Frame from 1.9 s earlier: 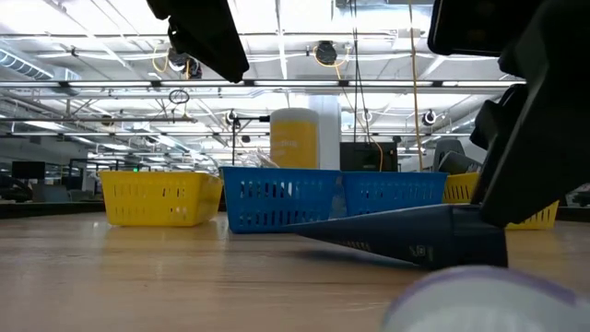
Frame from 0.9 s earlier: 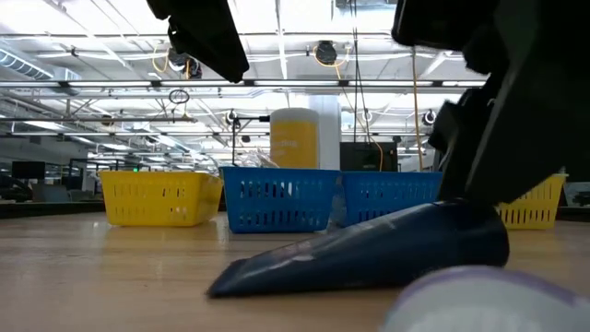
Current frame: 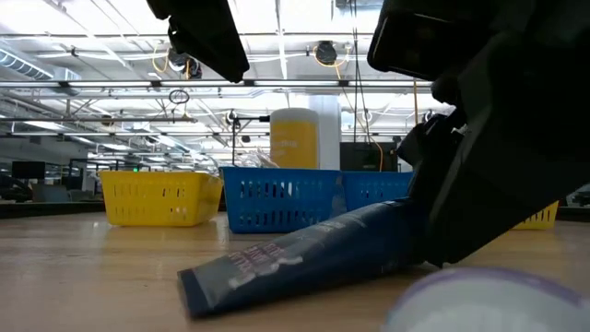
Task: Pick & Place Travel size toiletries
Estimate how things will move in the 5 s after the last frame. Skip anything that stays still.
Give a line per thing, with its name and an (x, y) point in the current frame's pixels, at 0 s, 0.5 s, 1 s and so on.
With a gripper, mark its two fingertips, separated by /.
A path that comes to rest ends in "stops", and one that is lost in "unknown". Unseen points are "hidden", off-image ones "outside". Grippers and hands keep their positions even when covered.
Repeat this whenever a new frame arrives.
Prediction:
dark blue cosmetic tube: (330, 255) (328, 255) (323, 249) (319, 227) (318, 76) (365, 14) (382, 23) (380, 65) (377, 112) (375, 159) hidden
robot's left gripper: (244, 82)/(247, 71) (244, 83)/(247, 71) (244, 83)/(247, 71) (244, 83)/(247, 71) (244, 83)/(247, 71) (246, 82)/(249, 72) (246, 82)/(250, 72) (248, 81)/(252, 72) (263, 70)/(268, 57) stops
robot's right gripper: (412, 164)/(394, 188) (402, 161)/(379, 183) (397, 163)/(377, 177) (392, 153)/(375, 169) (377, 38)/(367, 59) outside/(410, 9) (423, 11)/(418, 24) (399, 53)/(403, 59) (397, 130)/(405, 134) (397, 147)/(405, 150) (392, 142)/(403, 146)

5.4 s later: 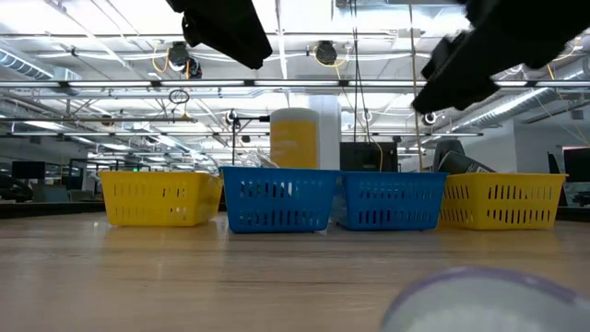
white toothpaste tube: (489, 309) (489, 309) (489, 309) (489, 309) (489, 309) (334, 296) (265, 262) (372, 263) (396, 128) (392, 25) hidden
robot's left gripper: (265, 68)/(270, 55) (266, 67)/(271, 54) (266, 67)/(271, 54) (266, 67)/(271, 54) (266, 67)/(272, 54) (266, 67)/(272, 54) (266, 67)/(272, 54) (266, 67)/(271, 54) (266, 67)/(271, 54) (293, 15)/outside outside
robot's right gripper: (422, 57)/(407, 82) outside/(496, 42) (585, 38)/(478, 92) (585, 68)/(468, 111) (550, 33)/(429, 94) (560, 108)/(411, 149) (467, 189)/(396, 199) (434, 154)/(431, 155) (404, 73)/(404, 73) outside outside

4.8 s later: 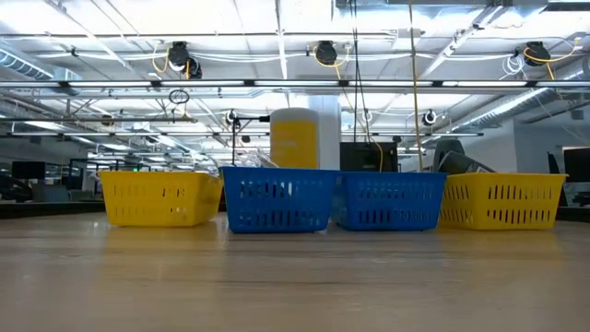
white toothpaste tube: hidden hidden hidden hidden hidden hidden hidden hidden (372, 227) (360, 226) (348, 226)
robot's right gripper: outside outside outside outside outside outside outside outside outside outside (410, 46)/(401, 70)

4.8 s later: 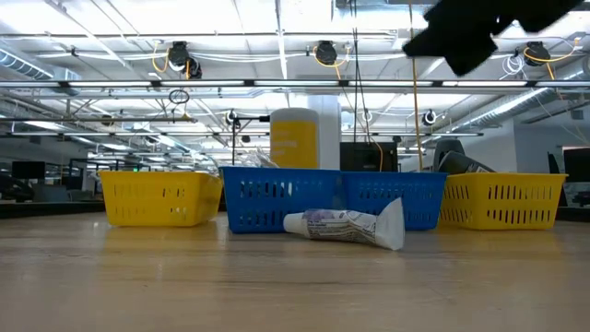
white toothpaste tube: (348, 226) (348, 226) (348, 226) (336, 224) (330, 223) (332, 222) (332, 222) (331, 222) (324, 221) stops
robot's right gripper: outside/(402, 24) (412, 128)/(407, 145) (395, 136)/(393, 158) (386, 159)/(386, 176) (386, 178)/(386, 178) (422, 160)/(421, 161) (416, 157)/(403, 166) (402, 156)/(390, 160) (389, 172)/(380, 171) (385, 175)/(375, 168) (383, 186)/(372, 176)

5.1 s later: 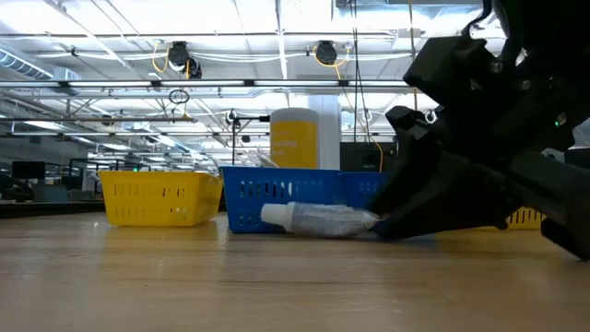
white toothpaste tube: (323, 219) (315, 215) (329, 146) (352, 37) (358, 17) hidden hidden hidden hidden hidden (300, 33)
robot's left gripper: outside outside outside outside outside outside outside outside outside outside (263, 28)/(263, 26)
robot's right gripper: (381, 193)/(370, 182) (366, 197)/(365, 197) (377, 124)/(377, 124) (406, 13)/(406, 13) (408, 11)/(408, 11) outside outside outside outside outside outside/(391, 5)

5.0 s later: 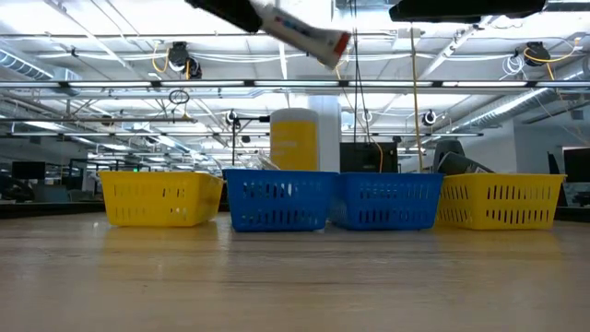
white toothpaste tube: (300, 33) (213, 100) (189, 120) (186, 124) hidden hidden hidden hidden hidden hidden hidden
robot's left gripper: (263, 28)/(263, 26) (190, 88)/(191, 89) (164, 107)/(166, 108) (161, 112)/(167, 114) (174, 110)/(183, 115) (220, 109)/(230, 111) (251, 102)/(262, 102) (255, 101)/(266, 100) (259, 98)/(270, 97) stops
robot's right gripper: outside/(391, 5) outside/(392, 7) outside/(392, 7) outside/(392, 7) (376, 10)/(376, 17) (367, 73)/(366, 78) (371, 133)/(376, 137) (355, 163)/(363, 169) (348, 183)/(359, 190) (347, 184)/(358, 192) (343, 202)/(355, 210)

